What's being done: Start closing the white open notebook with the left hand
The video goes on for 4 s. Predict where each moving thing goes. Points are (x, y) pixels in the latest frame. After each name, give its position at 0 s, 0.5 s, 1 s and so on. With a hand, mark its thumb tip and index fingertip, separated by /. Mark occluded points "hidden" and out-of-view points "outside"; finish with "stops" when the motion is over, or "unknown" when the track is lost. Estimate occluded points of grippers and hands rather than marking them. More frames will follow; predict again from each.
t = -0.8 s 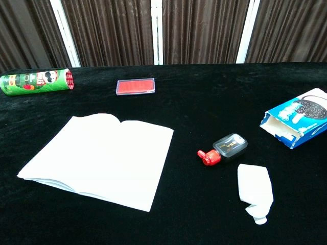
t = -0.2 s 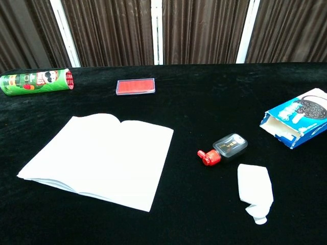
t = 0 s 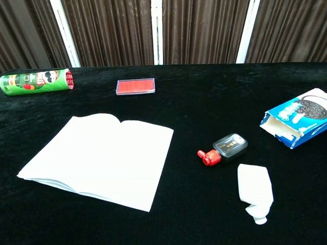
white notebook: (100, 159) (100, 159) (100, 159) (100, 159) (100, 159) (105, 157) (117, 151) (129, 149) (134, 158)
left robot hand: outside outside (0, 178)/(39, 119) (24, 188)/(63, 133) (38, 184)/(74, 132) (46, 178)/(79, 134) (66, 156)/(97, 111) (81, 141)/(110, 92) (79, 150)/(110, 93)

